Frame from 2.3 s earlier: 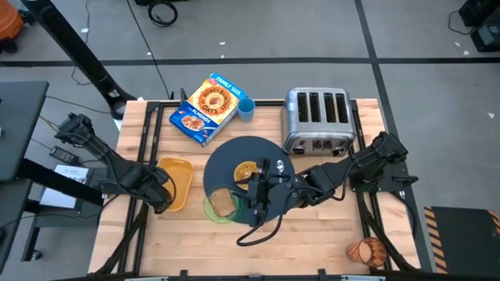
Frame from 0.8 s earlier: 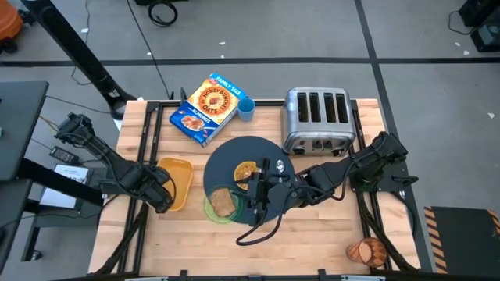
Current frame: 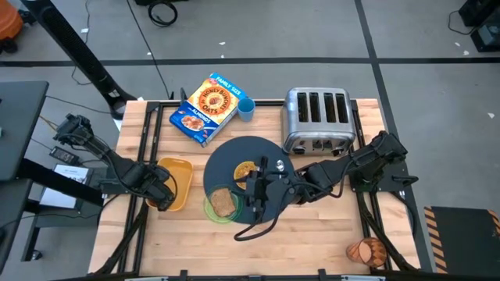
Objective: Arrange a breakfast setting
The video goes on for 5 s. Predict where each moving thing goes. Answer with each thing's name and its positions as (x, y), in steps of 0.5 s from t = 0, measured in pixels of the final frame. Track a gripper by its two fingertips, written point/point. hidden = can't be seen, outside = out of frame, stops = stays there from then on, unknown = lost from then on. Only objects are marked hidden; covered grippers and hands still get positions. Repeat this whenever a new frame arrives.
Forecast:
red apple: hidden hidden hidden hidden (174, 194) (178, 191) (190, 179) (207, 162) (220, 151) (225, 148) (227, 148)
robot's left gripper: (155, 195)/(157, 197) (157, 196)/(158, 197) (161, 195)/(162, 196) (164, 194)/(165, 194) (164, 194)/(165, 194) (168, 192)/(169, 193) (181, 177)/(181, 178) (199, 159)/(199, 160) (212, 147)/(213, 148) (221, 146)/(221, 146) (222, 144)/(223, 146)

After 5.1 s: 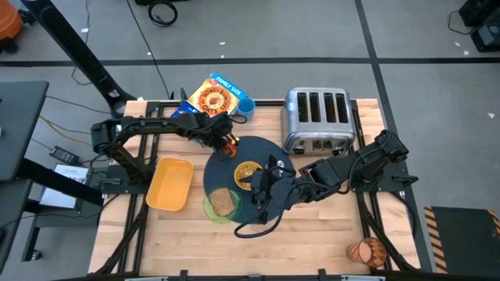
robot's left gripper: (222, 144)/(224, 147) (221, 142)/(224, 145) (219, 143)/(221, 147) (225, 163)/(226, 167) (229, 179)/(229, 182) (227, 197)/(227, 197) (213, 228)/(213, 229) (213, 262)/(213, 262) (216, 272)/(216, 272) stops
robot's right gripper: (237, 191)/(239, 181) (238, 191)/(240, 182) (243, 192)/(246, 184) (260, 206)/(263, 198) (291, 223)/(295, 216) (318, 255)/(323, 249) (347, 277)/(352, 272) (357, 264)/(363, 259) (358, 261)/(369, 256) (357, 261)/(367, 256) (358, 254)/(361, 253)

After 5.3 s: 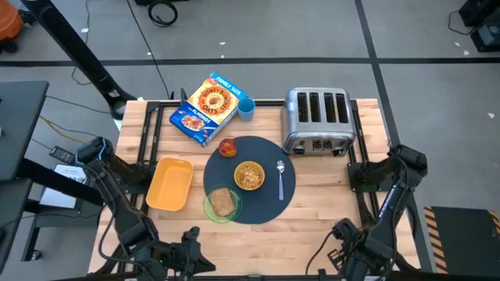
translucent orange cup: hidden hidden (295, 168) hidden hidden hidden hidden hidden (270, 139) stops
robot's left gripper: (214, 269)/(214, 269) (210, 261)/(210, 261) (201, 238)/(201, 238) (190, 209)/(190, 209) (197, 180)/(197, 180) (200, 169)/(200, 169) (200, 168)/(200, 168) (200, 169)/(200, 169) (200, 169)/(200, 169) (199, 169)/(199, 169) (198, 173)/(198, 174)
robot's right gripper: (355, 250)/(355, 249) (329, 231)/(329, 231) (299, 198)/(299, 197) (287, 175)/(287, 174) (274, 151)/(274, 151) (272, 145)/(272, 145) (273, 147)/(273, 147) (272, 149)/(271, 146) (271, 148)/(268, 143) (261, 143)/(260, 137) (244, 149)/(244, 149)

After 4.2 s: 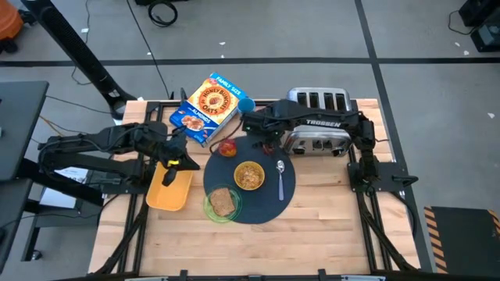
robot's left gripper: (199, 169)/(199, 169) (198, 171)/(198, 171) (197, 174)/(197, 175) (195, 162)/(195, 164) (188, 143)/(188, 144) (190, 140)/(190, 141) (188, 137)/(188, 138) (172, 138)/(172, 139) (178, 144)/(178, 145) (184, 149)/(184, 150) (194, 155)/(194, 156)
robot's right gripper: (268, 144)/(266, 138) (255, 145)/(255, 140) (238, 157)/(238, 156) (243, 170)/(243, 170) (280, 163)/(280, 162) (292, 166)/(292, 165) (300, 159)/(300, 159) (302, 148)/(302, 147) (311, 150)/(311, 149) (321, 157)/(321, 156) (316, 160)/(316, 160)

